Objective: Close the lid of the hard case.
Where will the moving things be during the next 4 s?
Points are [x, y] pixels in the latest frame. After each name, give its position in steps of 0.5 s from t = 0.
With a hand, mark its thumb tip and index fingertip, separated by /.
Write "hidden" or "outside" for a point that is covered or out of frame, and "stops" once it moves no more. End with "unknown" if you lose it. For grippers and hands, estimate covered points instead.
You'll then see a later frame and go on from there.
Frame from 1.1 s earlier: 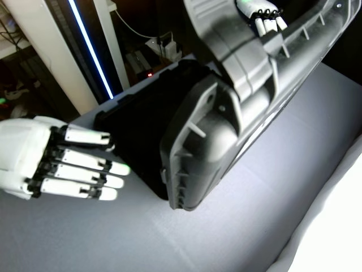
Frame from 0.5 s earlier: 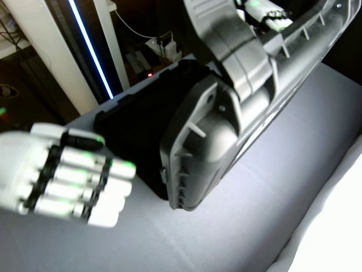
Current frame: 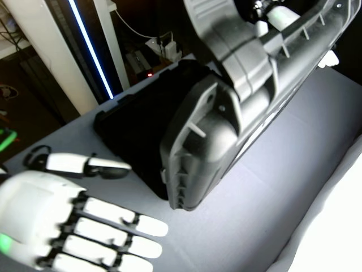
black hard case lid: [253, 97] [253, 97] [218, 84] [191, 76] [177, 77] [166, 79] [155, 83] [159, 94] [163, 105]
left robot hand: [130, 169]/[167, 229] [159, 170]/[205, 219] [141, 145]/[200, 192] [121, 118]/[173, 149] [112, 113]/[159, 137] [108, 114]/[151, 135] [105, 114]/[145, 134] [101, 124]/[137, 146] [97, 133]/[128, 159]
right robot hand: [264, 44]/[321, 66] [277, 58]/[329, 88] [269, 50]/[313, 78] [253, 37]/[295, 68] [242, 29]/[281, 60] [235, 25]/[274, 55] [231, 22]/[270, 53] [232, 30]/[275, 47] [233, 38]/[281, 42]

